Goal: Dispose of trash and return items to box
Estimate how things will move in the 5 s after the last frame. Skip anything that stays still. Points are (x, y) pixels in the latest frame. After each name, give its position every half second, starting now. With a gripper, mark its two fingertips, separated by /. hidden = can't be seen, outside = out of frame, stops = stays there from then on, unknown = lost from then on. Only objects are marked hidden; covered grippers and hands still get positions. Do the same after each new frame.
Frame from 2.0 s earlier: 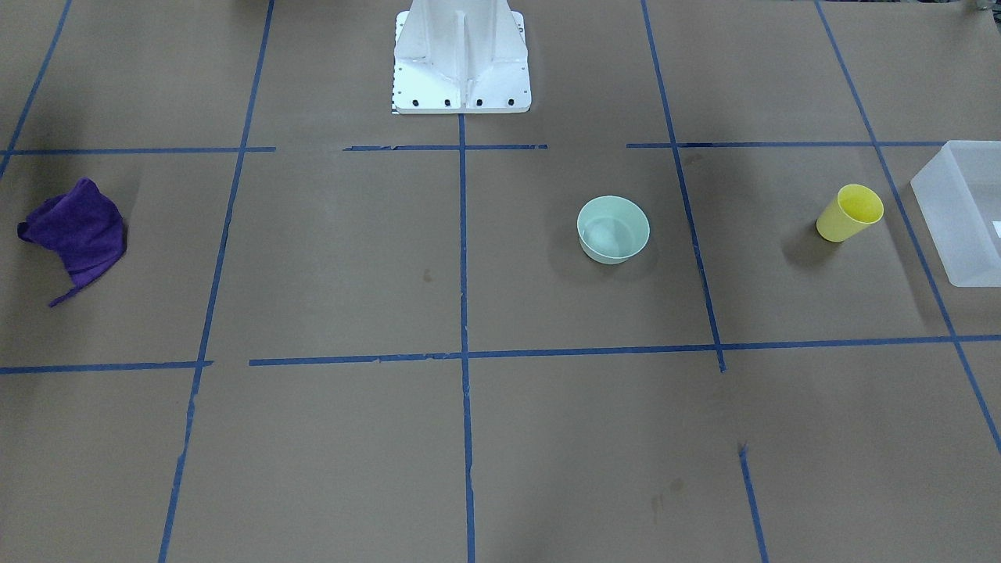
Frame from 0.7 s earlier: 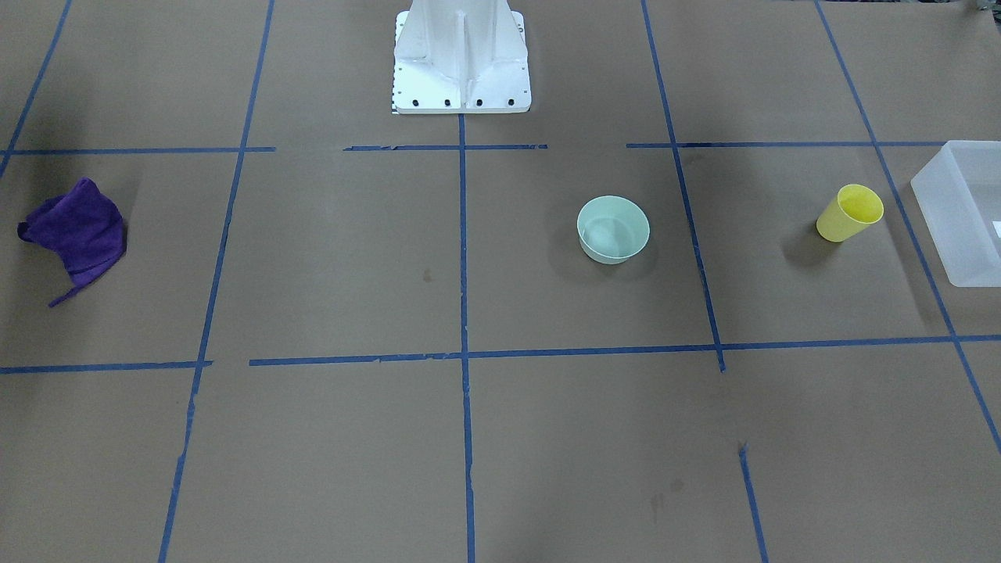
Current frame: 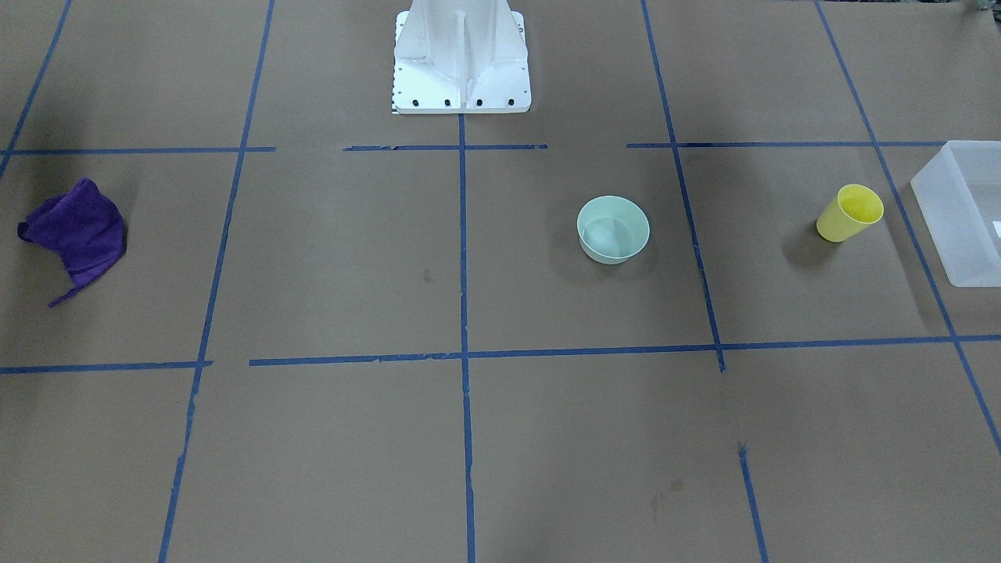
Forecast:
robot's left gripper: outside (971, 218)/(916, 199) (939, 225)/(884, 211) (917, 222)/(866, 206) (899, 217)/(850, 201) (888, 222)/(845, 207) (860, 221)/(857, 220) (846, 214)/(844, 213) (848, 217)/(846, 217) (855, 216)/(853, 215) (952, 219)/(950, 218)
robot's right gripper: outside outside outside outside outside outside outside outside outside outside (20, 219)/outside

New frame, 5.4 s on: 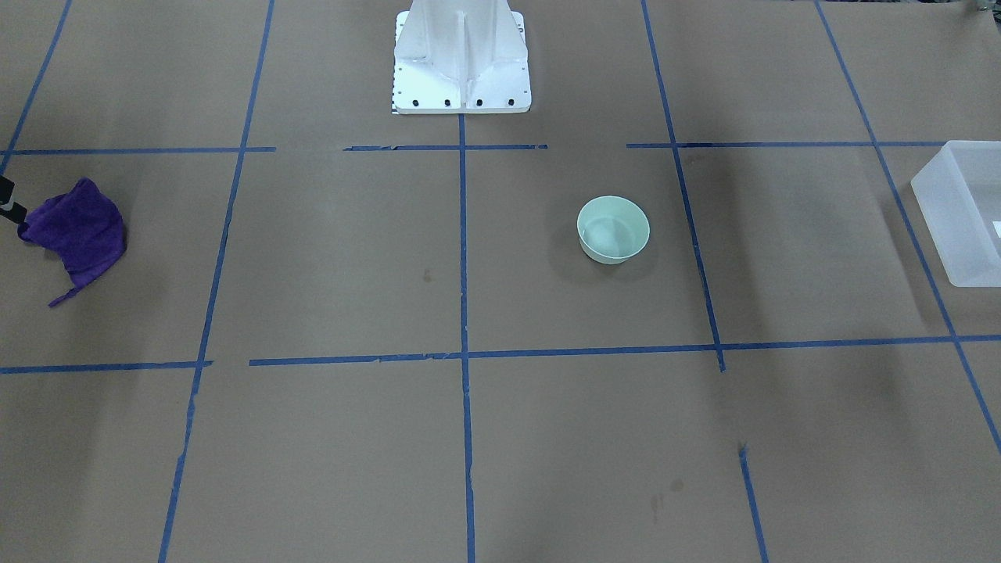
robot's left gripper: outside outside outside outside outside/(999, 202) outside/(993, 208) outside/(990, 210) outside/(959, 205) (927, 230)/(874, 220) (819, 221)/(767, 211) (733, 215)/(683, 212)
robot's right gripper: (24, 218)/outside (25, 219)/outside (25, 219)/outside (33, 218)/outside (47, 219)/outside (84, 216)/(23, 221) (108, 210)/(48, 211) (123, 203)/(64, 202) (113, 200)/(64, 198) (95, 198)/(88, 198) (57, 197)/(54, 197)

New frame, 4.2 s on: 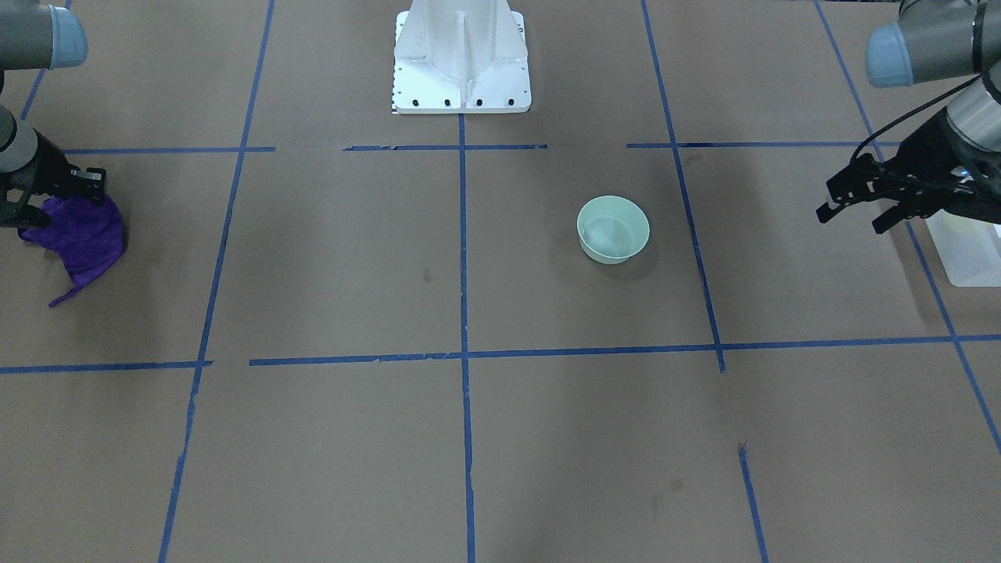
pale green bowl: (613, 230) (613, 230) (613, 230) (613, 230) (613, 230) (613, 229) (612, 227) (661, 226) (763, 223) (866, 221) hidden
robot's left gripper: (874, 230)/(822, 219) (783, 213)/(732, 206) (706, 221)/(657, 220) (674, 232)/(626, 234) (658, 232)/(613, 234) (641, 236)/(628, 237) (635, 232)/(634, 232) (658, 228)/(656, 228) (746, 236)/(744, 236) (891, 230)/(889, 230) outside
robot's right gripper: (103, 200)/(77, 199) (87, 196)/(85, 196) (20, 195)/(17, 195) outside outside outside outside outside outside outside outside

